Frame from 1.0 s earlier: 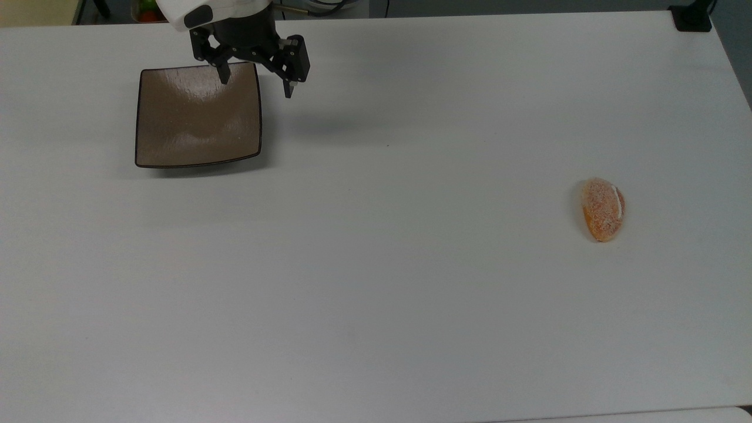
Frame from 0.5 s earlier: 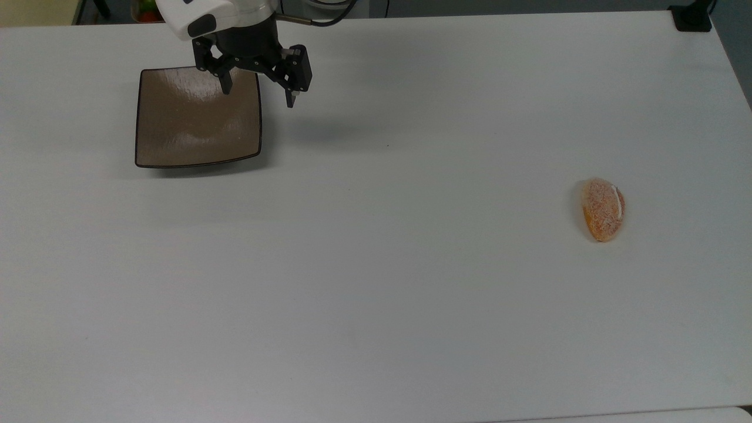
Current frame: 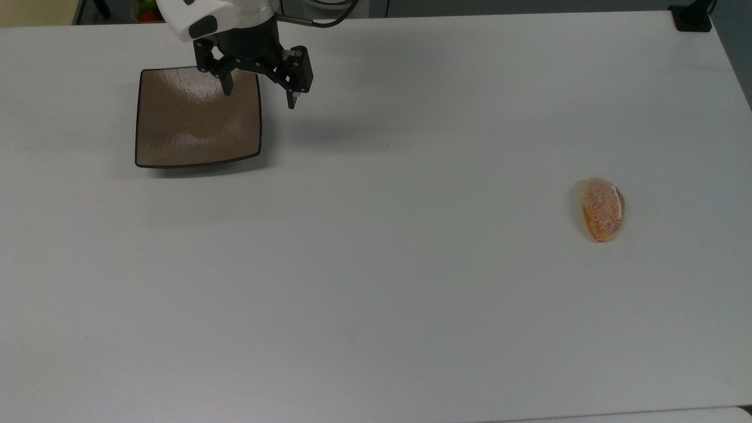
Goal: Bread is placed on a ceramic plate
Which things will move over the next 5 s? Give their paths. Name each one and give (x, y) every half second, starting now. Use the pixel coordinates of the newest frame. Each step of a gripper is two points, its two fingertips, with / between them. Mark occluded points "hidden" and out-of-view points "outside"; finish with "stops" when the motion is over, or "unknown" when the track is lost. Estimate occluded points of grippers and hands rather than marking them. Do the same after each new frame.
bread roll: (603, 210) (603, 210) (603, 210) (603, 210) (603, 210) (603, 210) (605, 213) (593, 210) (533, 192) (422, 172) (315, 150)
gripper: (232, 91)/(289, 103) (330, 99)/(390, 108) (448, 125)/(507, 135) (538, 156)/(596, 159) (566, 184)/(621, 186) (579, 205)/(632, 205) (597, 209)/(618, 209) (593, 211)/(606, 212) (529, 187)/(543, 188) (421, 166)/(435, 167) (303, 138)/(316, 140)

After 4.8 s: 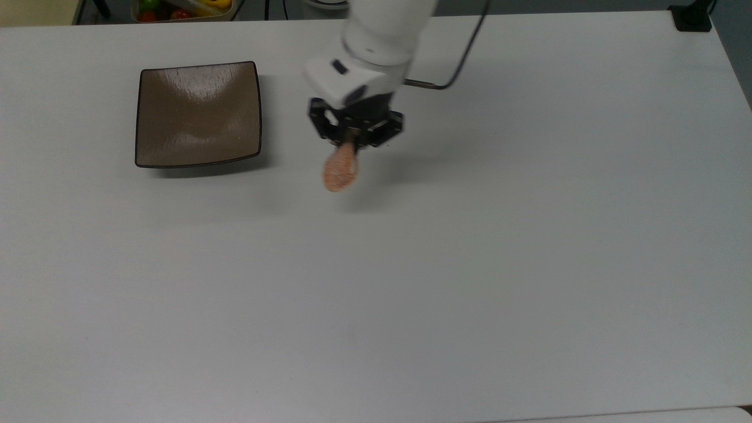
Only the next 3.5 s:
bread roll: (342, 160) (276, 135) (224, 116) (217, 116) (193, 111) (205, 119) stops
gripper: (342, 153)/(355, 156) (255, 118)/(269, 120) (215, 105)/(234, 107) (197, 100)/(251, 106) (199, 102)/(254, 107) (195, 65)/(254, 72) (268, 48)/(331, 53) (307, 45)/(371, 47)

